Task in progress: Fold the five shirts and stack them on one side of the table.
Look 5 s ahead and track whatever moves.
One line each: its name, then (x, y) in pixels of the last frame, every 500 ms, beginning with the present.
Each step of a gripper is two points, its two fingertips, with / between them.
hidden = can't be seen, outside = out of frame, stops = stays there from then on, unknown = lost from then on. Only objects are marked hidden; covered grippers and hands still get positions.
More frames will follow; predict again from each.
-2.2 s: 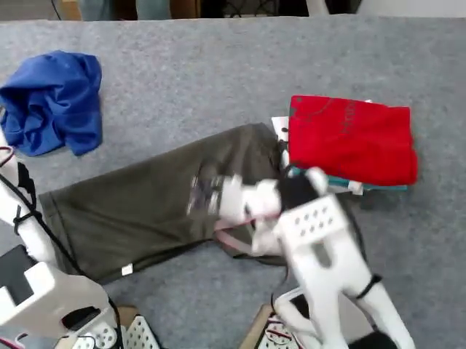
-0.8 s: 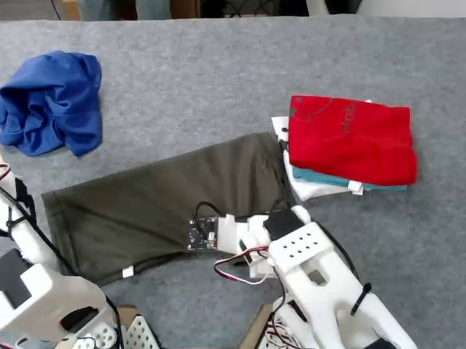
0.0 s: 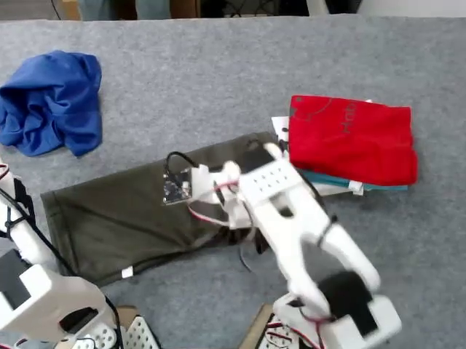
left gripper: (36, 222)/(25, 224) (36, 222)/(25, 224) (36, 222)/(25, 224) (36, 222)/(25, 224) (36, 222)/(25, 224) (36, 222)/(25, 224) (36, 222)/(25, 224) (36, 222)/(25, 224) (35, 223)/(22, 227) (61, 236)/(31, 261) (80, 240)/(52, 272)
right gripper: (249, 220)/(250, 214) (242, 190)/(244, 185) (243, 183)/(249, 171) (244, 189)/(249, 178) (225, 199)/(229, 190) (229, 192)/(233, 185) (251, 198)/(255, 191) (265, 194)/(270, 188) (273, 179)/(278, 173) (270, 178)/(276, 172) (263, 185)/(267, 179)

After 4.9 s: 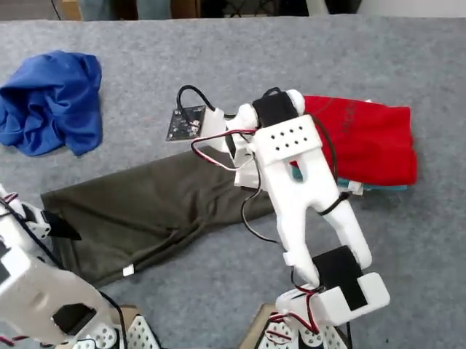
olive green shirt: (156, 201) (156, 201) (157, 201) (155, 202) (146, 202) (136, 203) (131, 203) (146, 203) (162, 202) stops
left gripper: (82, 239)/(52, 272) (74, 242)/(51, 270) (70, 243)/(57, 258) (67, 239)/(62, 243) (68, 218)/(63, 220) (69, 196)/(65, 198) (84, 181)/(79, 182) (151, 189)/(146, 190) (218, 198)/(213, 198) (111, 182)/(98, 182) outside
right gripper: (263, 185)/(267, 179) (262, 184)/(266, 177) (262, 184)/(266, 177) (266, 182)/(269, 176) (283, 175)/(287, 169) (300, 167)/(305, 161) (316, 160)/(321, 155) (328, 156)/(334, 151) (341, 151)/(347, 147) (251, 175)/(257, 170) (171, 193)/(177, 188)

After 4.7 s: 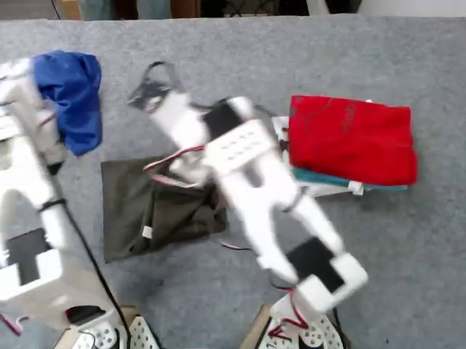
left gripper: (55, 174)/(42, 174) outside outside outside outside (47, 220)/(38, 224) (106, 196)/(96, 197) (109, 188)/(100, 189) (98, 184)/(89, 185) (82, 190)/(74, 191) (59, 211)/(51, 213)
right gripper: (207, 187)/(213, 181) (148, 198)/(154, 193) (156, 200)/(162, 195) (178, 210)/(184, 205) (205, 225)/(212, 220) (215, 217)/(222, 213) (215, 214)/(223, 210) (219, 217)/(231, 212) (223, 222)/(240, 214) (220, 223)/(237, 215) (205, 218)/(217, 213)

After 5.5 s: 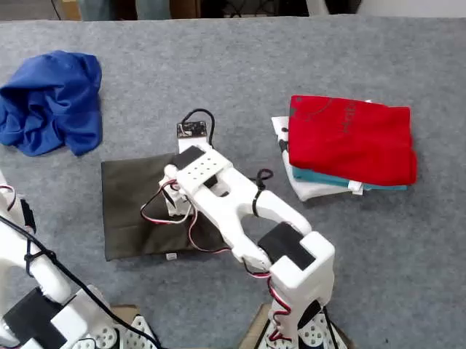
olive green shirt: (163, 205) (163, 198) (220, 157) (310, 122) (341, 126) (343, 136) stops
blue shirt: (53, 103) (53, 103) (53, 103) (53, 103) (53, 103) (53, 103) (53, 103) (53, 103) (59, 110) (91, 149) (122, 189)
left gripper: (36, 233)/(28, 236) (36, 233)/(28, 236) (37, 237)/(30, 239) (37, 237)/(30, 239) (35, 234)/(28, 237) (27, 220)/(19, 223) (38, 149)/(14, 159) (59, 143)/(37, 152) (56, 139)/(50, 143) (93, 160)/(88, 165) (131, 180)/(125, 188)
right gripper: (191, 213)/(197, 211) (194, 194)/(200, 192) (242, 145)/(248, 143) (330, 127)/(336, 127) (380, 135)/(386, 136) (385, 141)/(394, 143) (390, 138)/(407, 142) (385, 136)/(402, 140) (356, 129)/(374, 131) (307, 127)/(326, 126) (258, 125)/(278, 121)

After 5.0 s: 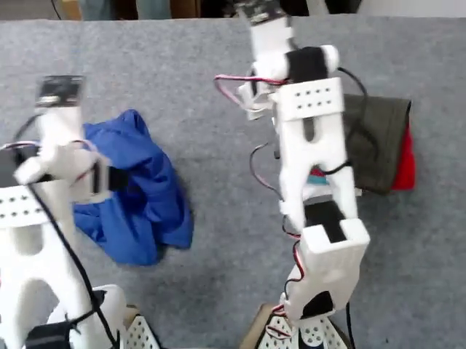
blue shirt: (122, 189) (121, 188) (120, 186) (108, 185) (107, 185) (128, 177) (162, 165) (162, 165) (162, 165) (158, 163) (142, 185)
left gripper: (131, 180)/(125, 188) (113, 208)/(107, 214) (95, 236)/(90, 241) (44, 249)/(31, 257) outside (76, 254)/(48, 266) (111, 234)/(87, 244) (147, 221)/(120, 226) (167, 224)/(152, 226) (150, 221)/(144, 222) outside
right gripper: (258, 125)/(278, 121) (209, 152)/(228, 144) (159, 178)/(177, 168) (173, 148)/(193, 138) (125, 184)/(141, 173) (188, 151)/(194, 149) (223, 148)/(229, 147) (222, 149)/(228, 147) (222, 149)/(228, 148) (223, 149)/(228, 148) (210, 184)/(216, 181)

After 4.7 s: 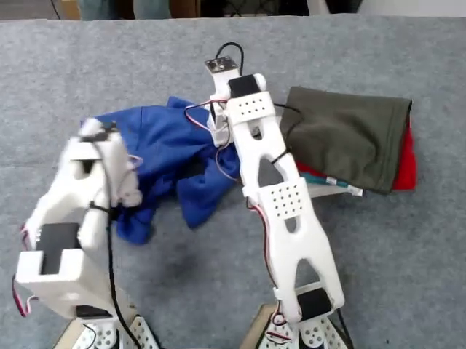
blue shirt: (155, 161) (134, 200) (113, 225) (106, 230) (106, 230) (107, 230) (103, 234) (101, 235) (103, 236) (114, 245) (120, 249)
right gripper: (223, 150)/(229, 148) (202, 207)/(208, 203) (182, 219)/(195, 208) (146, 204)/(161, 189) (143, 197)/(151, 189) (181, 188)/(191, 182) (186, 205)/(199, 196) (173, 213)/(184, 205) (165, 220)/(174, 214) (192, 240)/(199, 234) (208, 252)/(214, 246)

